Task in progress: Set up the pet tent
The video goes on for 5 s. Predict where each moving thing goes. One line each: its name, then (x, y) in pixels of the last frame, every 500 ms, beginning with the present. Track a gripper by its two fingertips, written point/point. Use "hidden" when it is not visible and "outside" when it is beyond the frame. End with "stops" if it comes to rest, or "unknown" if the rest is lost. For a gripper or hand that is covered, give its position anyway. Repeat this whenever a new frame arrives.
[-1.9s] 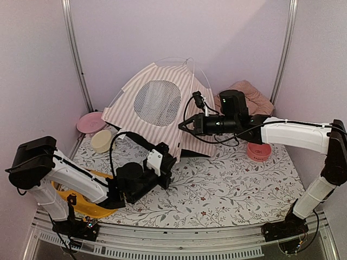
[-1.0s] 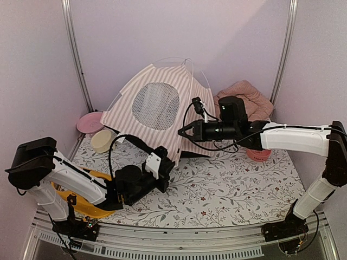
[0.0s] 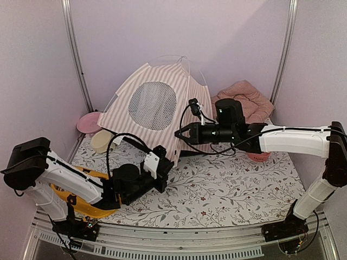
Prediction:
pink striped pet tent: (158, 113) (157, 108) (160, 107) (167, 110) (165, 121) (166, 122) (171, 124) (178, 135) (175, 134) (171, 133) (171, 128)
robot's left gripper: (173, 164)/(173, 164) (173, 160)/(173, 160) (169, 155)/(174, 158) (142, 139)/(151, 141) (113, 130)/(124, 128) (102, 102)/(109, 97) (127, 117)/(132, 115) (174, 150)/(179, 152) (185, 135)/(193, 136) (155, 119)/(163, 121) (118, 110)/(130, 111)
robot's right gripper: (177, 133)/(177, 133) (175, 133)/(175, 133) (172, 138)/(172, 138) (171, 148)/(177, 146) (181, 138)/(194, 136) (186, 142)/(199, 142) (178, 133)/(192, 133) (207, 123)/(222, 125) (198, 106)/(216, 108) (210, 119)/(226, 119) (219, 130)/(231, 133)

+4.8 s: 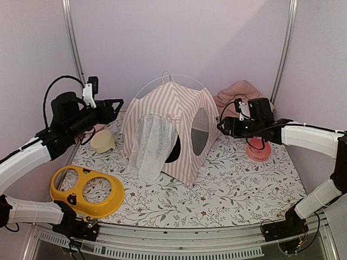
pink striped pet tent: (170, 132) (172, 121) (160, 117) (151, 119) (154, 119) (150, 122) (146, 126) stops
pink checkered cushion: (240, 106) (240, 106) (239, 107) (237, 107) (234, 106) (228, 131) (222, 158) (217, 165) (217, 165) (220, 163) (229, 159)
robot's left gripper: (114, 103)/(124, 102) (126, 110)/(134, 111) (121, 113)/(121, 113) (129, 112)/(129, 113) (124, 100)/(134, 103) (114, 90)/(124, 93) (136, 113)/(144, 118) (154, 152)/(162, 156) (182, 160)/(190, 163) (195, 157)/(196, 158) (214, 165)/(214, 165)
robot's right gripper: (218, 126)/(232, 128) (220, 136)/(231, 140) (224, 118)/(240, 123) (241, 115)/(257, 120) (240, 122)/(246, 123) (237, 88)/(238, 88) (208, 167)/(222, 164) (232, 137)/(251, 140) (231, 135)/(244, 138) (231, 140)/(235, 141) (234, 125)/(234, 125)

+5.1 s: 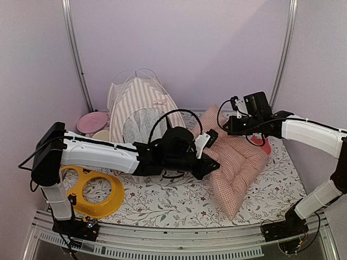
pink checkered cushion: (231, 158) (225, 181) (225, 180) (226, 178) (225, 180) (210, 188) (210, 188) (211, 185) (216, 186) (219, 181) (218, 179)
robot's left gripper: (217, 164)/(217, 164) (202, 172)/(202, 172) (204, 172)/(204, 172) (211, 174)/(211, 174) (208, 175)/(213, 177) (174, 165)/(184, 168) (143, 190)/(155, 194) (167, 185)/(169, 185) (177, 172)/(178, 172) (178, 171)/(178, 171) (175, 171)/(176, 171)
robot's right gripper: (223, 128)/(223, 128) (204, 173)/(206, 173) (204, 172)/(214, 172) (210, 172)/(221, 175) (213, 135)/(225, 137) (204, 136)/(217, 136) (206, 148)/(214, 148) (189, 152)/(189, 152) (180, 187)/(184, 185) (185, 180)/(201, 173) (220, 155)/(235, 155)

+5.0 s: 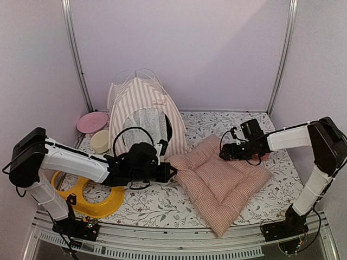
pink striped pet tent: (145, 126) (141, 126) (140, 126) (141, 126) (142, 126) (144, 125) (144, 125) (144, 125) (144, 125) (146, 125) (154, 126)
pink checkered cushion: (219, 180) (216, 172) (205, 184) (203, 189) (204, 188) (210, 177) (217, 166) (218, 160) (213, 162) (198, 166) (192, 161)
robot's left gripper: (175, 171)/(176, 171) (181, 165)/(181, 165) (180, 167)/(180, 167) (183, 167)/(183, 167) (178, 166)/(180, 166) (155, 152)/(167, 151) (134, 174)/(152, 174) (137, 171)/(154, 171) (163, 151)/(163, 151) (181, 98)/(181, 98) (193, 90)/(193, 90)
robot's right gripper: (220, 155)/(235, 155) (208, 146)/(208, 146) (185, 173)/(186, 172) (174, 183)/(186, 178) (183, 181)/(185, 180) (197, 169)/(198, 169) (203, 157)/(203, 157) (208, 149)/(208, 149) (205, 156)/(205, 156) (194, 157)/(194, 157) (183, 155)/(183, 155)

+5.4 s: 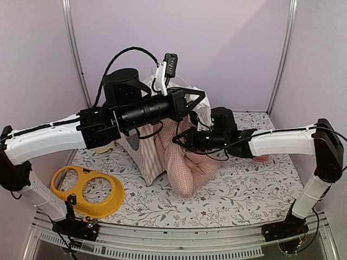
pink striped pet tent: (160, 128) (164, 131) (167, 135) (167, 131) (166, 128) (164, 129) (164, 129) (164, 129) (168, 129) (170, 127) (167, 126)
pink checkered cushion: (187, 157) (191, 158) (190, 153) (189, 147) (186, 143) (183, 144) (183, 144) (184, 144) (187, 143) (190, 141) (188, 140)
robot's left gripper: (204, 94)/(204, 94) (210, 100)/(210, 100) (222, 112)/(222, 112) (232, 127)/(232, 127) (203, 103)/(203, 104) (161, 102)/(168, 102) (147, 105)/(152, 105) (146, 110)/(160, 112) (163, 125)/(163, 125) (169, 123)/(169, 123) (158, 119)/(158, 119)
robot's right gripper: (174, 140)/(175, 140) (176, 142)/(176, 142) (172, 130)/(172, 131) (169, 119)/(169, 119) (173, 122)/(173, 122) (172, 135)/(173, 135) (172, 135)/(173, 135) (173, 135)/(173, 136) (171, 130)/(171, 130) (175, 118)/(175, 118) (183, 121)/(184, 121)

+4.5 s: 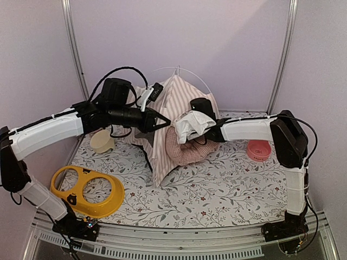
pink striped pet tent: (170, 127) (167, 126) (169, 127) (170, 129) (165, 131) (166, 133) (173, 131) (179, 129) (176, 127) (175, 126) (173, 127)
pink checkered cushion: (190, 141) (188, 140) (191, 140) (191, 141) (179, 149) (178, 149) (179, 147) (182, 146) (179, 145) stops
robot's left gripper: (170, 123)/(170, 123) (158, 118)/(158, 119) (156, 120)/(156, 120) (165, 128)/(165, 128) (151, 120)/(151, 120) (162, 129)/(162, 129) (154, 125)/(155, 125) (156, 122)/(156, 122) (152, 118)/(153, 118) (153, 118)/(154, 118) (163, 120)/(163, 120)
robot's right gripper: (174, 118)/(175, 118) (183, 119)/(183, 119) (192, 123)/(193, 123) (175, 118)/(176, 118) (167, 141)/(167, 141) (160, 127)/(160, 126) (165, 125)/(177, 119) (173, 134)/(182, 133) (172, 168)/(184, 164) (201, 136)/(209, 137) (193, 134)/(194, 134)

